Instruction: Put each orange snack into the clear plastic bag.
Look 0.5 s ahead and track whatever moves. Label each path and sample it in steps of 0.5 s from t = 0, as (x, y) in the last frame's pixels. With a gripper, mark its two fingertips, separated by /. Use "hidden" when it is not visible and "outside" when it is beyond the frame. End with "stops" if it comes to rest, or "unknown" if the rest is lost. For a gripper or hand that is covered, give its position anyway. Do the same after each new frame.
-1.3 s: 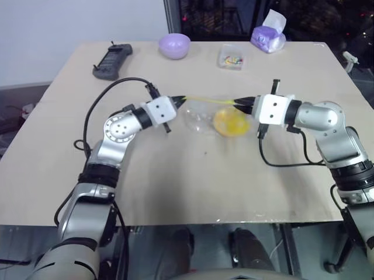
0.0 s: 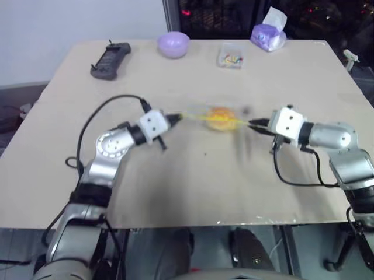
clear plastic bag with yellow zipper: (214, 117) (215, 133)
round orange bun: (221, 119) (223, 131)
left gripper: (181, 114)/(182, 117) (179, 145)/(186, 157)
right gripper: (248, 121)/(248, 125) (262, 141)/(259, 156)

